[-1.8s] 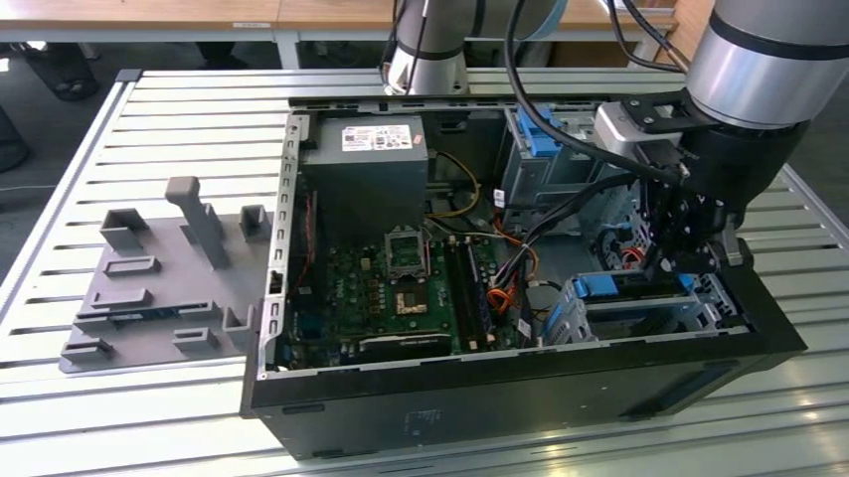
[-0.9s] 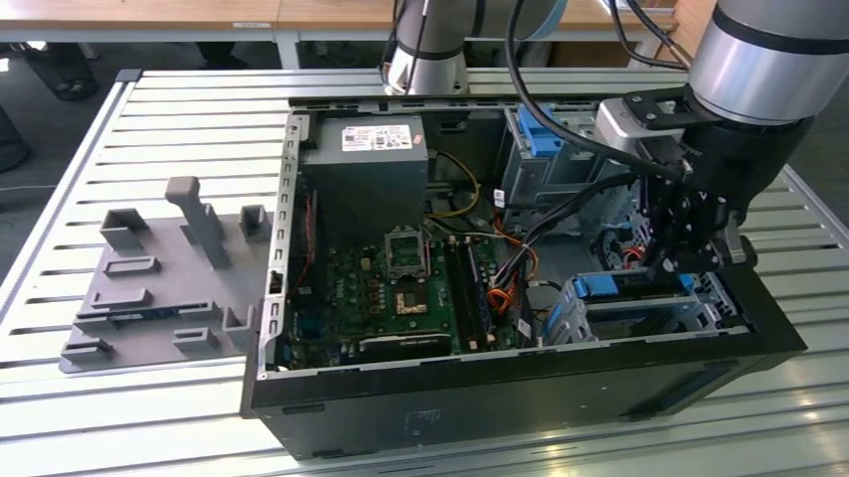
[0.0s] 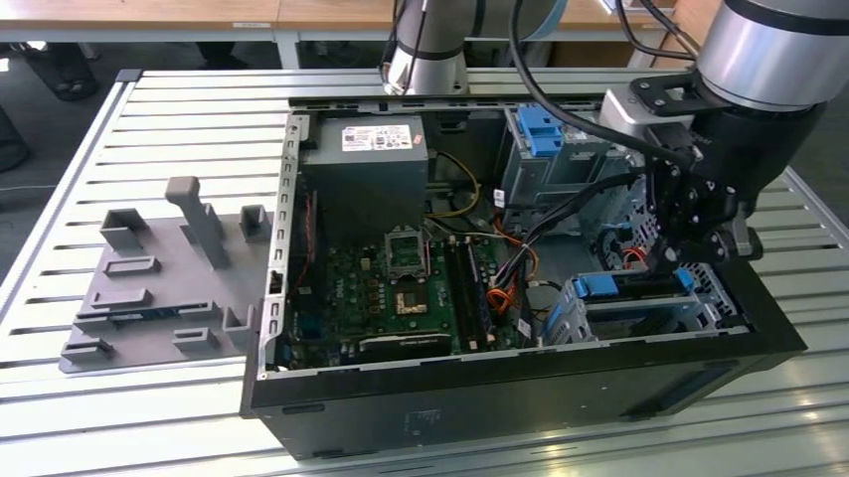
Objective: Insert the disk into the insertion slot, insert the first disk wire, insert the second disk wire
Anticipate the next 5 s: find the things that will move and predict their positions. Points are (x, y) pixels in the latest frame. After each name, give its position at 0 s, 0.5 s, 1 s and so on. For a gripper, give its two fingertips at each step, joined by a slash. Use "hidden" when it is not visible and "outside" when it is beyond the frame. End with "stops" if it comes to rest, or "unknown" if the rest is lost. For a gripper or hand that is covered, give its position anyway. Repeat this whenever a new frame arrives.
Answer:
gripper: (661, 265)/(662, 267) (662, 264)/(662, 265) (662, 263)/(662, 264) (662, 263)/(663, 263) (663, 261)/(664, 262) (666, 258)/(666, 259) (669, 254)/(669, 254) (665, 254)/(666, 254) (658, 254)/(658, 255) (649, 255)/(649, 255) (641, 255)/(641, 256)

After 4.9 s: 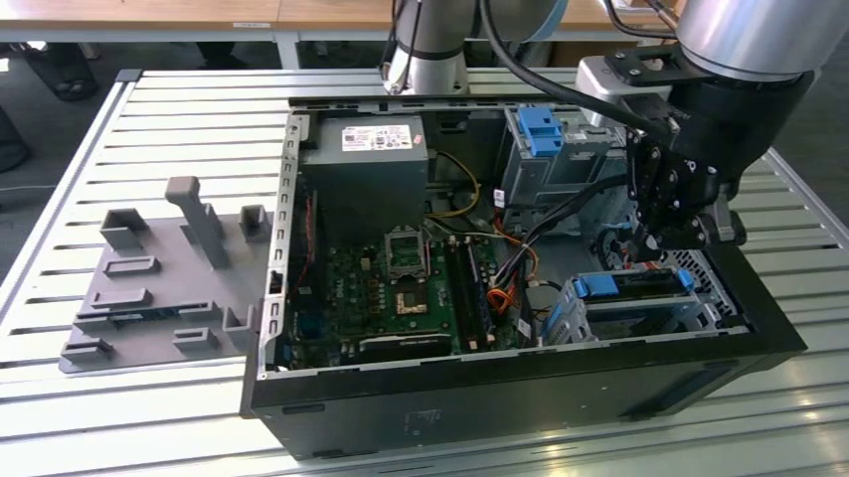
gripper: (642, 255)/(642, 256) (639, 253)/(640, 254) (636, 251)/(636, 251) (633, 247)/(634, 248) (631, 243)/(631, 243) (628, 238)/(628, 238) (626, 232)/(626, 232) (621, 223)/(621, 223) (619, 221)/(622, 226) (615, 217)/(624, 232) (613, 221)/(622, 236)

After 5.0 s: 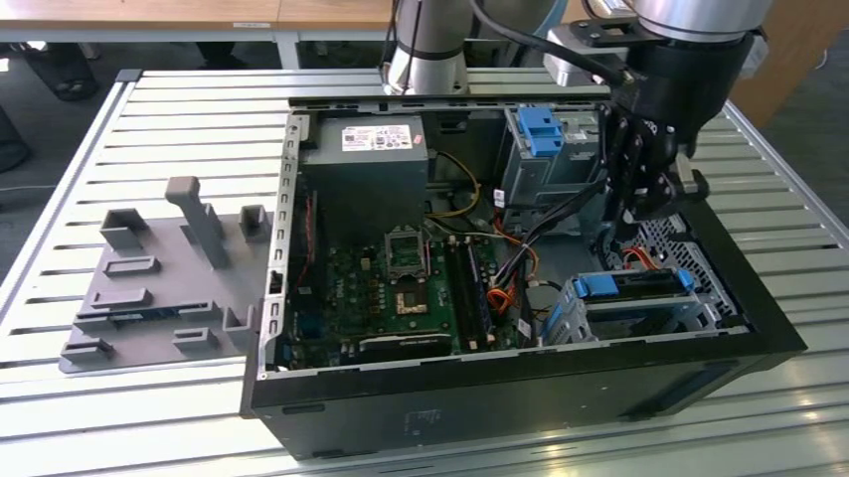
gripper: (613, 221)/(622, 236) (612, 224)/(621, 239) (611, 228)/(620, 243) (613, 235)/(617, 241) (613, 237)/(615, 241) (608, 229)/(610, 233) (607, 229)/(609, 233) (610, 236)/(612, 240) (616, 249)/(618, 253) (620, 258)/(622, 263) (619, 259)/(621, 263)

